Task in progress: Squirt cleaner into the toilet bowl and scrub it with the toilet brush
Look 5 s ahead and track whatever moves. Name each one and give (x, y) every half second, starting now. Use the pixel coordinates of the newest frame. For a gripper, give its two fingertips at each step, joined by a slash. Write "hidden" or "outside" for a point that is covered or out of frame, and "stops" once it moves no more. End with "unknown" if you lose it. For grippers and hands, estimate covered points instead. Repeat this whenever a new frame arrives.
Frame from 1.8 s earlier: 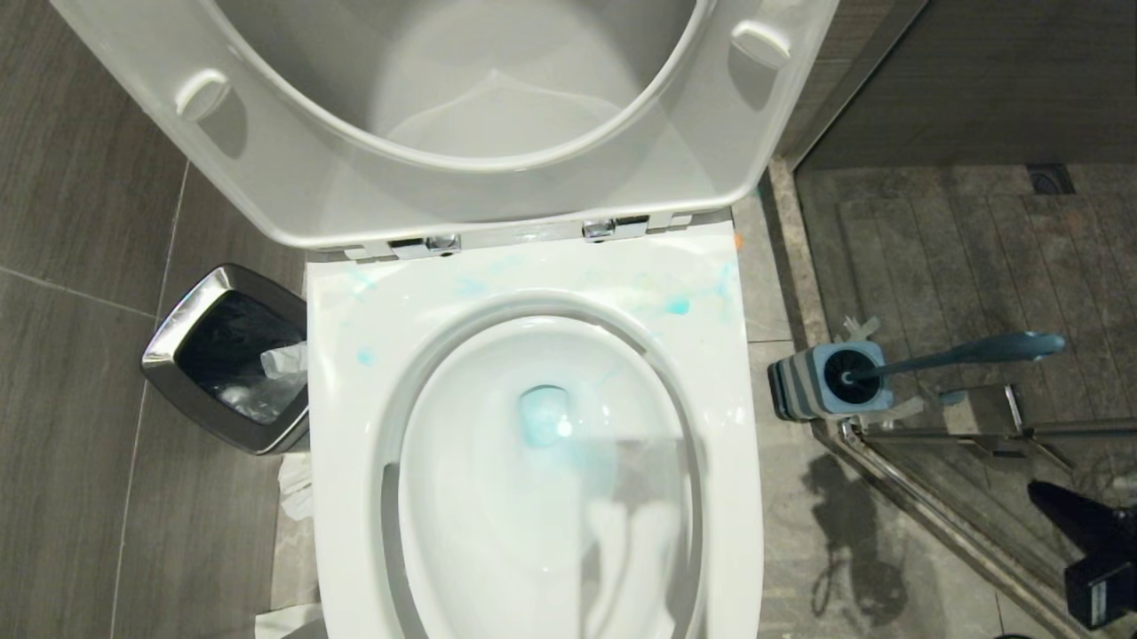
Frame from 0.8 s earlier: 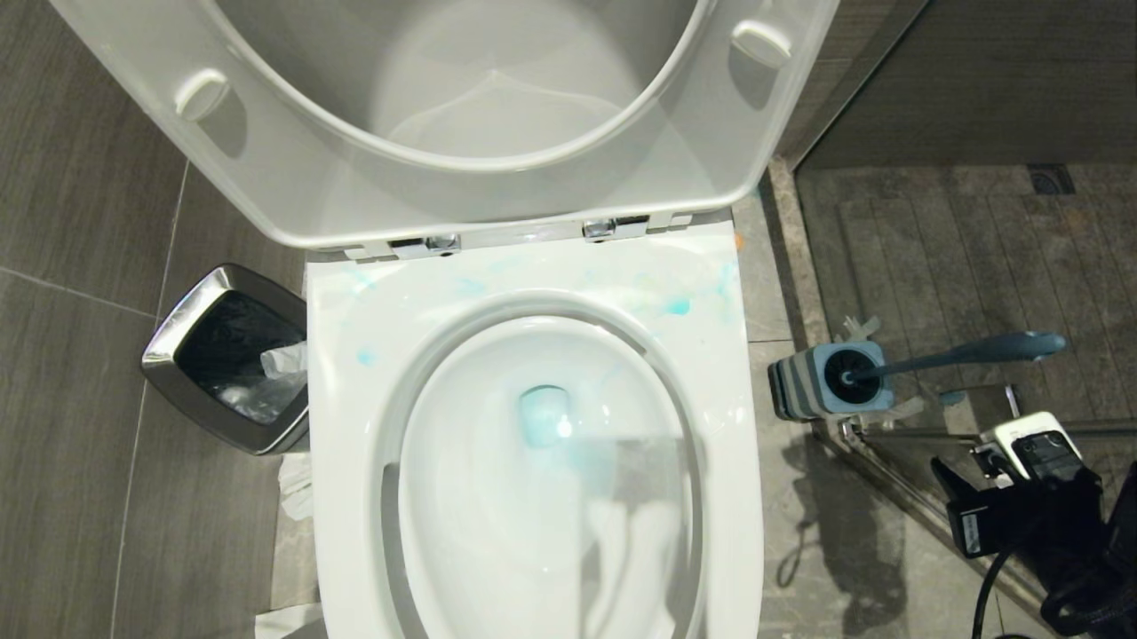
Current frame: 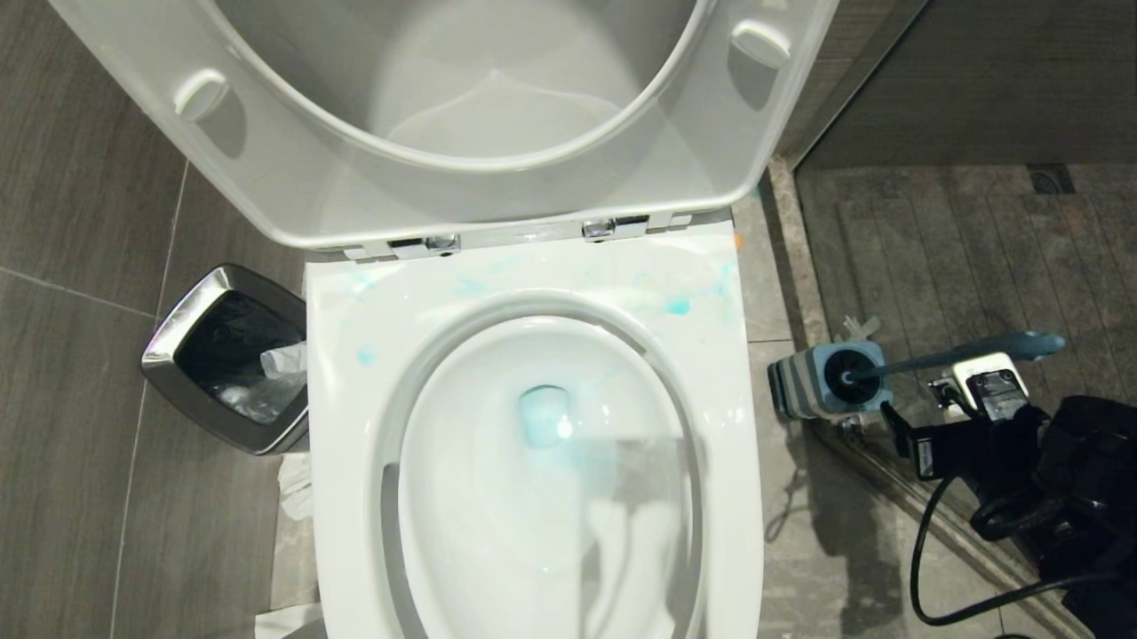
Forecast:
blue toilet brush with black bristles: (947, 360) (947, 360) (942, 350) (934, 339) (929, 330) (949, 330) (995, 330) (1025, 333) (1042, 333) (993, 249) (921, 178)
robot's right gripper: (887, 412)/(976, 394) (878, 361)/(972, 347) (864, 335)/(959, 317) (888, 314)/(958, 301) (928, 292)/(948, 290) (945, 305)/(966, 303) (1020, 285)/(1043, 282) (1115, 233)/outside outside (1128, 90)/outside outside

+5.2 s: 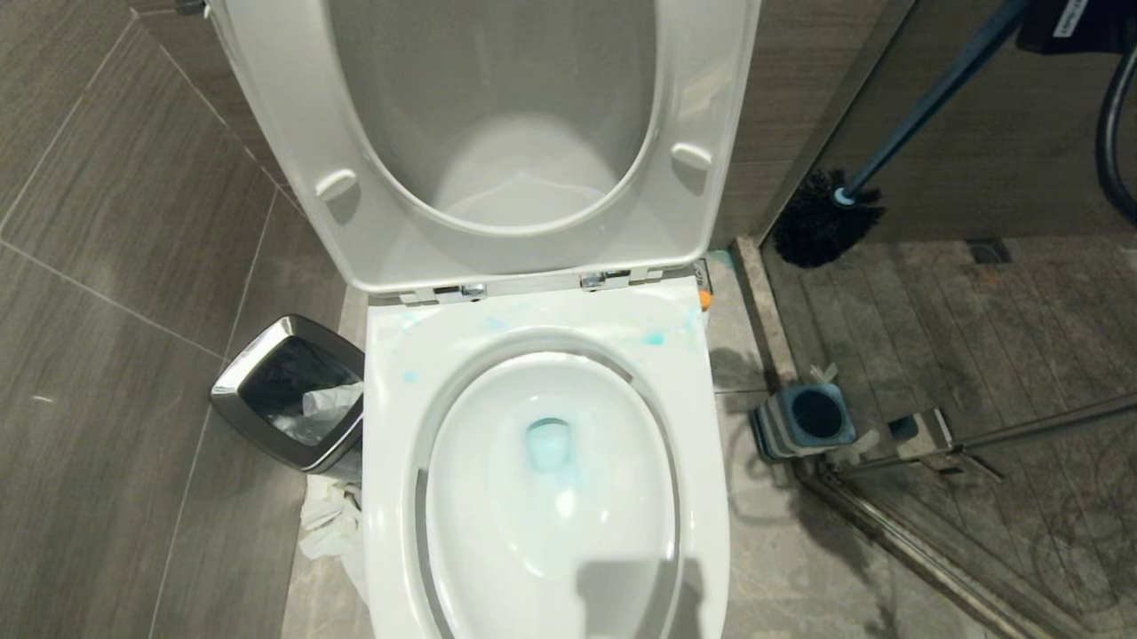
blue toilet brush with black bristles: (892, 149) (778, 194) (673, 238) (596, 292) (547, 391) (542, 417) (538, 438) (533, 426) (528, 413) (537, 436) (546, 424)
robot's right gripper: outside (837, 4)/(861, 1) (681, 81)/(704, 78) (572, 226)/(591, 221) (524, 327)/(539, 322) (527, 364)/(540, 359) (528, 393)/(539, 389) (515, 349)/(528, 345) (514, 352)/(526, 348) (524, 389)/(535, 385) (528, 373)/(540, 368)

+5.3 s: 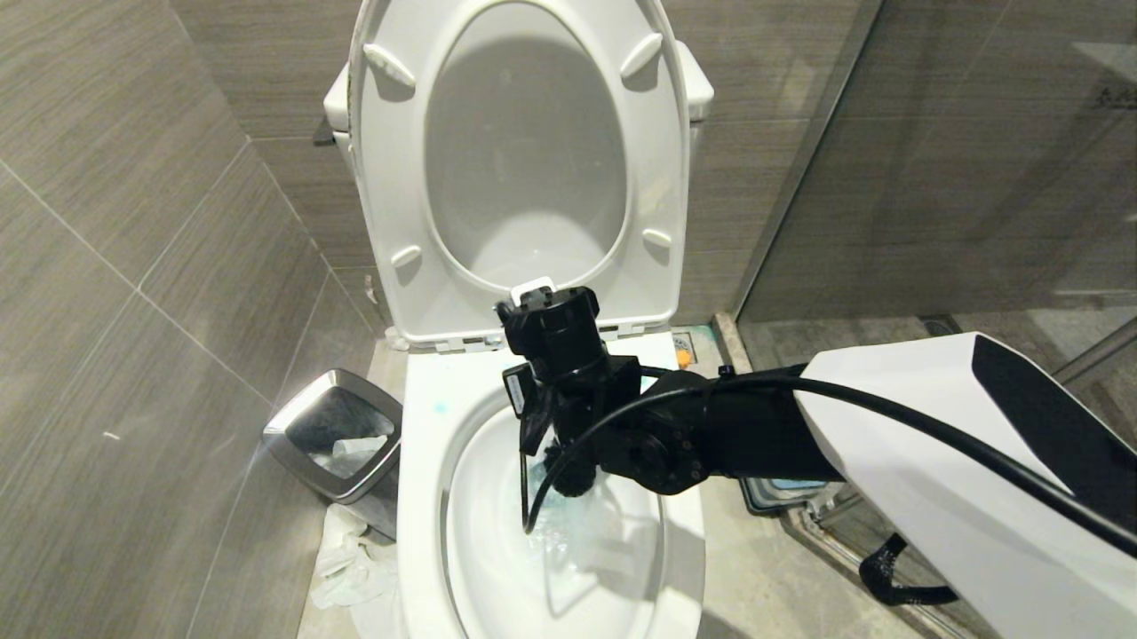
blue toilet brush with black bristles: (552, 415) (543, 394) (522, 390) (487, 417) (473, 453) (469, 518) (497, 559) (555, 567) (602, 529) (623, 462) (610, 417)
robot's right gripper: (541, 356)/(554, 352) (535, 335)/(549, 331) (513, 332)/(526, 328) (473, 348)/(487, 344) (464, 389)/(478, 384) (451, 447)/(467, 439) (481, 486)/(498, 477) (541, 505)/(559, 494) (593, 462)/(610, 454) (627, 398)/(643, 394) (608, 350)/(623, 346)

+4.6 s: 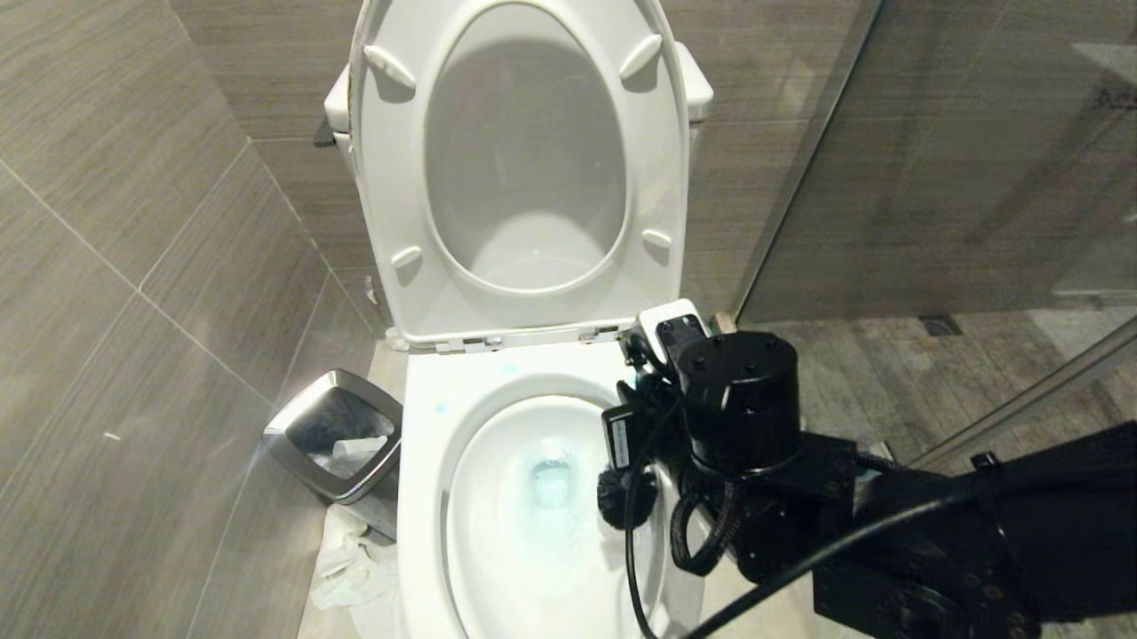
blue toilet brush with black bristles: (627, 449) (605, 411) (570, 394) (543, 401) (516, 408) (488, 419) (457, 446) (469, 493) (513, 527) (567, 524) (606, 472)
robot's right gripper: (627, 383)/(643, 378) (601, 348)/(615, 344) (563, 330)/(577, 327) (536, 314)/(549, 311) (498, 333)/(511, 328) (467, 344)/(481, 339) (434, 361)/(449, 355) (445, 409)/(461, 403) (487, 452)/(504, 443) (554, 472)/(571, 462) (621, 425)/(637, 419)

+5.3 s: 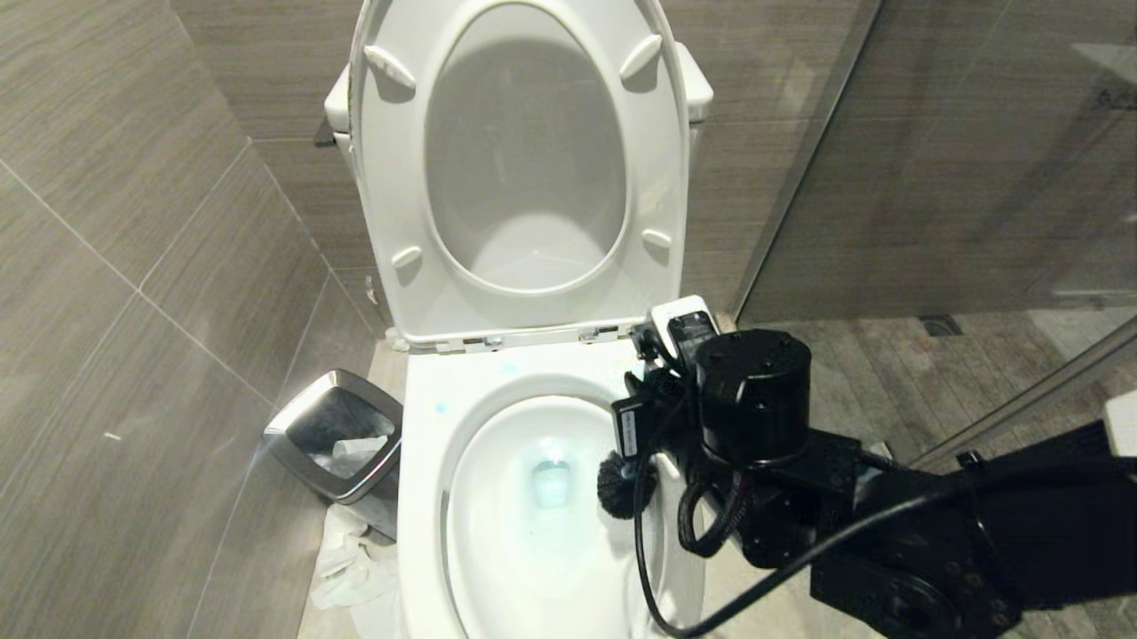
blue toilet brush with black bristles: (633, 437) (600, 399) (560, 392) (516, 429) (473, 465) (511, 511) (561, 557) (586, 498) (558, 454) (548, 460) (542, 461)
robot's right gripper: (634, 373)/(650, 370) (591, 327)/(605, 324) (552, 323)/(565, 320) (495, 337)/(508, 334) (441, 397)/(455, 391) (461, 492)/(477, 482) (543, 490)/(559, 481) (578, 429)/(593, 422) (545, 386)/(560, 381) (535, 398)/(547, 394) (531, 399)/(544, 395)

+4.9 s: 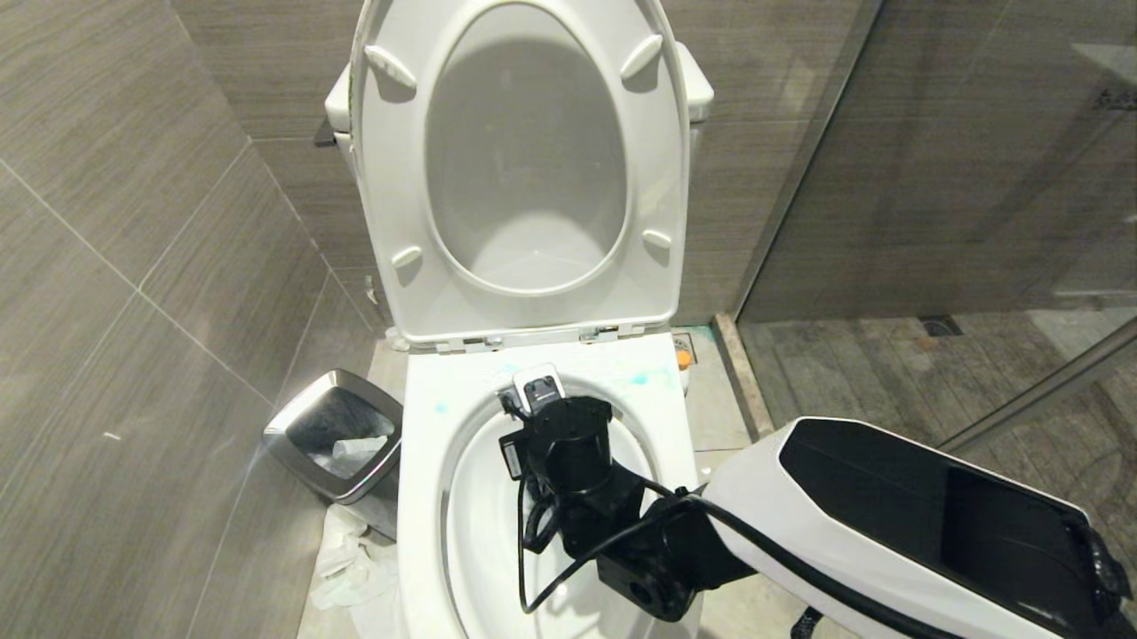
blue toilet brush with black bristles: (540, 465) (558, 437) (588, 375) (633, 300) (718, 239) (815, 247) (858, 305) (848, 369) (831, 407) (825, 418) (823, 421)
robot's right gripper: (530, 402)/(543, 398) (546, 368)/(560, 363) (583, 317)/(599, 313) (616, 238)/(634, 234) (705, 175)/(723, 172) (811, 192)/(829, 189) (869, 271)/(884, 269) (852, 319)/(866, 319) (837, 353)/(849, 352) (830, 362)/(842, 362) (824, 358)/(836, 357)

